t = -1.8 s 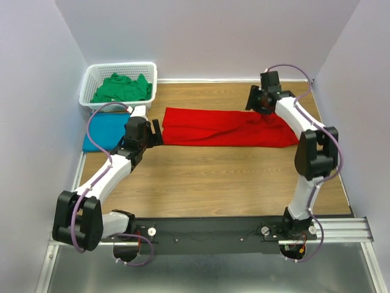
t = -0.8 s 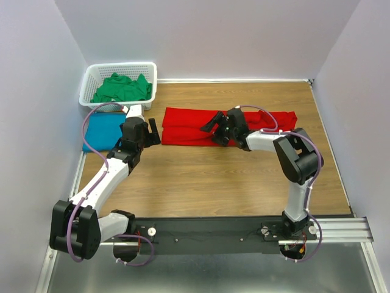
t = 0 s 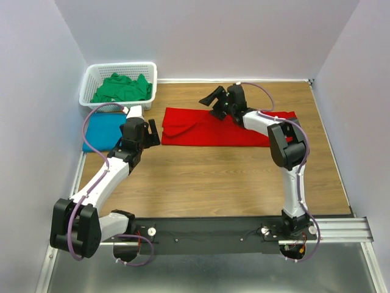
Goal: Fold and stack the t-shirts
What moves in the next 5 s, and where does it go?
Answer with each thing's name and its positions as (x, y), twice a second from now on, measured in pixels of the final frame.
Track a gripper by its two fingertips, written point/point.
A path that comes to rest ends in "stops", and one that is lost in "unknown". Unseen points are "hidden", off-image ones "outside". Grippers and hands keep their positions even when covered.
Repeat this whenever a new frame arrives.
robot's left gripper: (138, 137)/(155, 135) (137, 137)/(155, 134) (136, 135)/(153, 132) (137, 136)/(154, 133) (160, 127)/(176, 126) (167, 136)/(182, 136) (167, 137)/(181, 137) (166, 137)/(181, 137) (163, 138)/(179, 138) (162, 138)/(177, 138) (158, 143)/(174, 143)
robot's right gripper: (200, 102)/(209, 112) (180, 125)/(188, 134) (168, 127)/(177, 136) (169, 105)/(177, 114) (268, 111)/(272, 122) (295, 137)/(297, 147) (298, 142)/(299, 151) (299, 141)/(300, 149) (301, 144)/(301, 144) (305, 143)/(305, 143) (309, 144)/(310, 148)

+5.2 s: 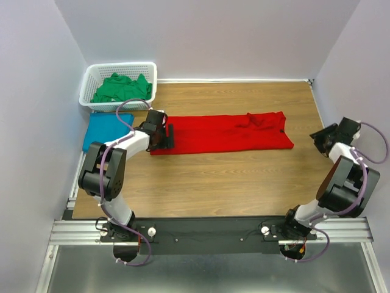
robot's left gripper: (155, 147)/(171, 146) (144, 145)/(161, 142) (147, 139)/(165, 137) (146, 138)/(164, 136) (147, 137)/(164, 136) (148, 138)/(166, 137) (183, 122)/(200, 126) (225, 117)/(240, 127) (233, 118)/(247, 127) (237, 118)/(248, 127) (237, 120)/(246, 127)
robot's right gripper: (311, 135)/(314, 142) (246, 123)/(252, 125) (241, 122)/(247, 125) (243, 122)/(248, 126) (244, 125)/(244, 125) (240, 132)/(243, 134) (267, 114)/(270, 118) (260, 120)/(264, 122) (257, 122)/(259, 124) (259, 113)/(259, 113) (260, 108)/(260, 108)

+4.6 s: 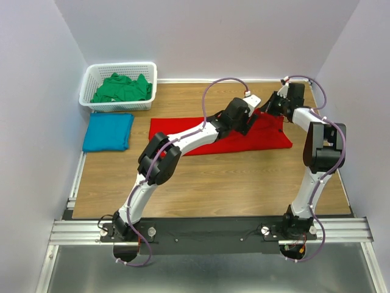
robot's left gripper: (237, 118)/(248, 126) (237, 121)/(246, 127) (235, 129)/(243, 135) (237, 130)/(244, 132) (239, 132)/(247, 130) (241, 131)/(248, 128) (240, 132)/(246, 129) (241, 131)/(241, 131) (239, 126)/(239, 126) (241, 129)/(241, 129) (240, 133)/(240, 133)
robot's right gripper: (259, 110)/(259, 110) (260, 109)/(260, 109) (265, 119)/(265, 119) (266, 119)/(266, 119) (265, 118)/(265, 118) (265, 118)/(265, 118) (265, 117)/(265, 117) (266, 117)/(266, 117) (268, 117)/(268, 117) (267, 122)/(270, 122) (266, 109)/(272, 111)

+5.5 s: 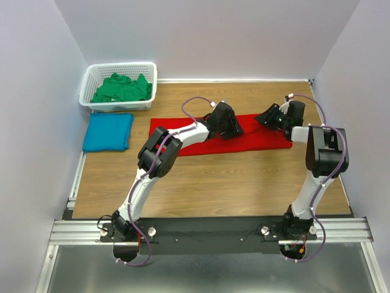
red t-shirt: (219, 135) (219, 135) (219, 135) (211, 138) (217, 147) (222, 153) (224, 149) (231, 140) (235, 133) stops
robot's left gripper: (235, 136)/(242, 132) (209, 122)/(219, 120) (189, 123)/(199, 125) (181, 140)/(192, 141) (200, 169)/(211, 170) (179, 140)/(192, 138) (143, 132)/(161, 130) (138, 130)/(156, 127) (153, 135)/(169, 135) (177, 157)/(192, 159) (186, 164)/(201, 167)
robot's right gripper: (255, 118)/(259, 121) (262, 118)/(265, 122) (261, 131)/(263, 135) (258, 117)/(260, 122) (247, 98)/(250, 102) (227, 112)/(230, 116) (235, 123)/(239, 128) (243, 104)/(246, 108) (251, 105)/(255, 110) (242, 161)/(251, 164) (247, 185)/(253, 187)

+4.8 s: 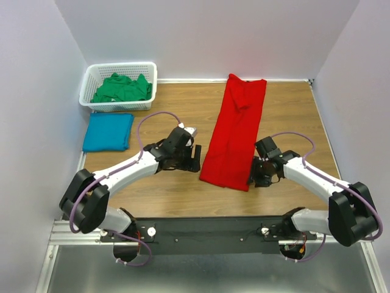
red t-shirt: (235, 133) (235, 133) (235, 133) (233, 137) (230, 145) (228, 143) (228, 130) (229, 125) stops
robot's left gripper: (184, 165)/(199, 168) (192, 167)/(206, 170) (196, 170)/(205, 173) (198, 174)/(205, 176) (199, 183)/(199, 183) (203, 190)/(203, 190) (210, 136)/(210, 136) (211, 116)/(211, 116) (206, 121)/(213, 121) (210, 125)/(216, 126) (213, 150)/(216, 151)
robot's right gripper: (247, 183)/(255, 185) (246, 187)/(248, 188) (246, 188)/(246, 188) (246, 188)/(246, 188) (247, 192)/(247, 192) (248, 200)/(248, 200) (246, 147)/(246, 147) (252, 130)/(252, 130) (250, 129)/(252, 129) (238, 125)/(239, 125) (228, 137)/(228, 137)

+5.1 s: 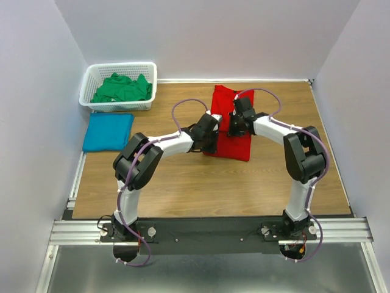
robot's left gripper: (213, 151)/(216, 151) (214, 156)/(216, 156) (213, 148)/(216, 148) (208, 160)/(209, 160) (204, 147)/(207, 147) (217, 118)/(220, 117) (210, 125)/(213, 124) (192, 112)/(207, 110) (190, 148)/(206, 150) (193, 150)/(208, 153) (195, 150)/(210, 152)
robot's right gripper: (228, 134)/(229, 134) (242, 98)/(244, 99) (233, 137)/(235, 139) (242, 160)/(243, 164) (247, 140)/(249, 144) (247, 120)/(248, 124) (248, 122)/(249, 127) (254, 123)/(261, 127) (248, 160)/(256, 162) (249, 167)/(255, 168) (249, 165)/(255, 166)

